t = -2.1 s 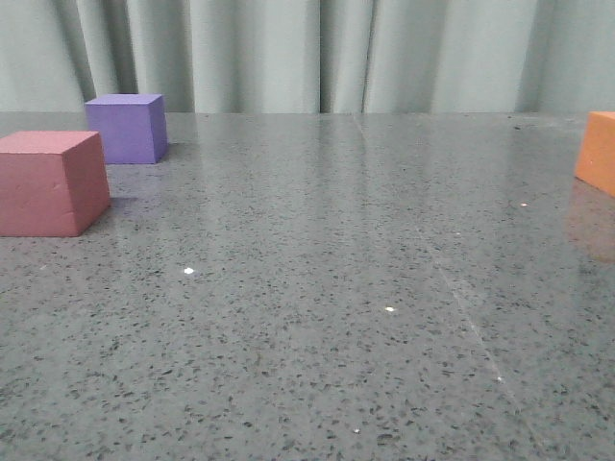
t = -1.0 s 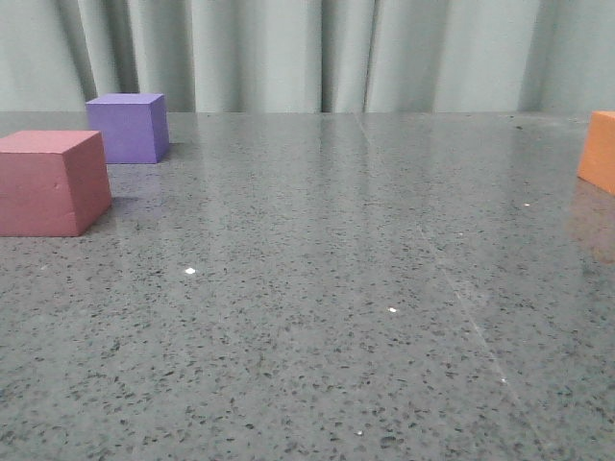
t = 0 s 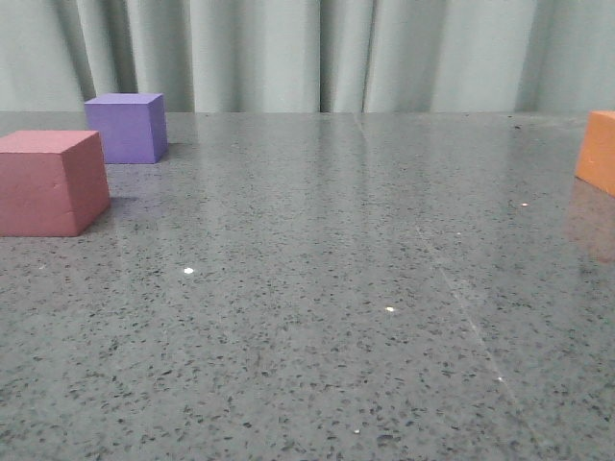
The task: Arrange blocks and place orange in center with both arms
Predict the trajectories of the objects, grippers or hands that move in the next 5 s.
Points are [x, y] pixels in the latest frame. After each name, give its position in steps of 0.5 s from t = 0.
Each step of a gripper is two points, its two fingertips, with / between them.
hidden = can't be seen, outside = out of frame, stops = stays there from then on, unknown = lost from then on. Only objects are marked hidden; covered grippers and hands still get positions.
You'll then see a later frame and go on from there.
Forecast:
orange foam block: [613, 153] [613, 153] [613, 153] [613, 153] [613, 152] [613, 151] [545, 79] [417, 92] [306, 128] [305, 146] [305, 151]
right gripper: outside outside [605, 53]/[613, 56] [596, 92]/[613, 95] [587, 136]/[613, 138] [585, 156]/[613, 158] [493, 87]/[581, 81] [366, 102]/[458, 95] [262, 139]/[344, 134] [263, 160]/[342, 161] [245, 140]/[342, 146]

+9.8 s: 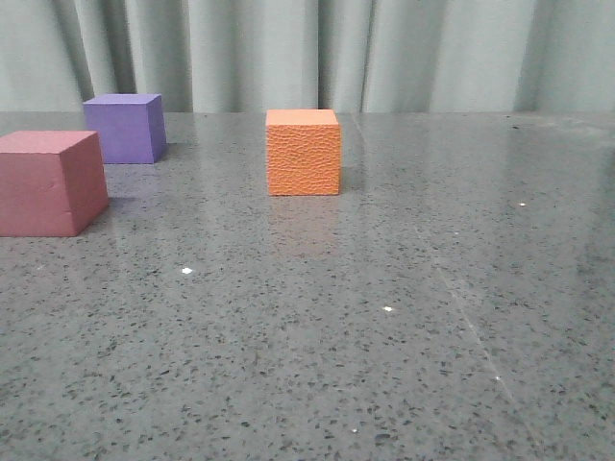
orange foam block: [305, 151] [305, 151] [305, 151] [305, 151] [305, 151] [305, 151] [305, 151] [305, 151] [303, 151] [314, 111] [165, 7]
left gripper: outside outside outside outside outside outside [248, 91]/[348, 85] [252, 121]/[351, 117] [263, 151]/[346, 153] [277, 104]/[354, 115] [125, 0]/[207, 2]

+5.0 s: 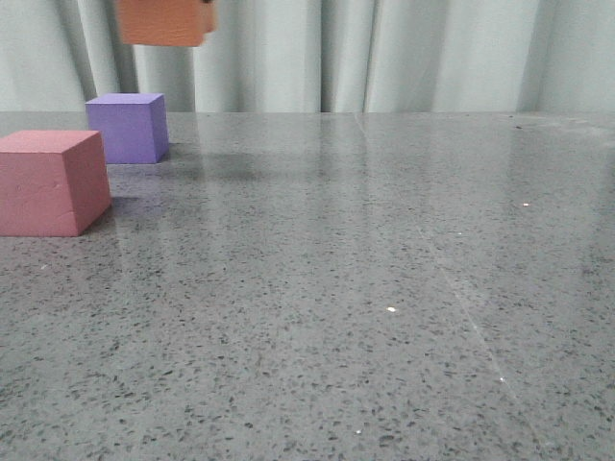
orange foam block: [165, 7] [122, 50] [79, 93] [85, 112] [92, 130] [98, 149] stops
left gripper: [125, 0]/[207, 2] [81, 45]/[164, 48] [37, 89]/[121, 94] outside outside outside outside outside outside outside outside

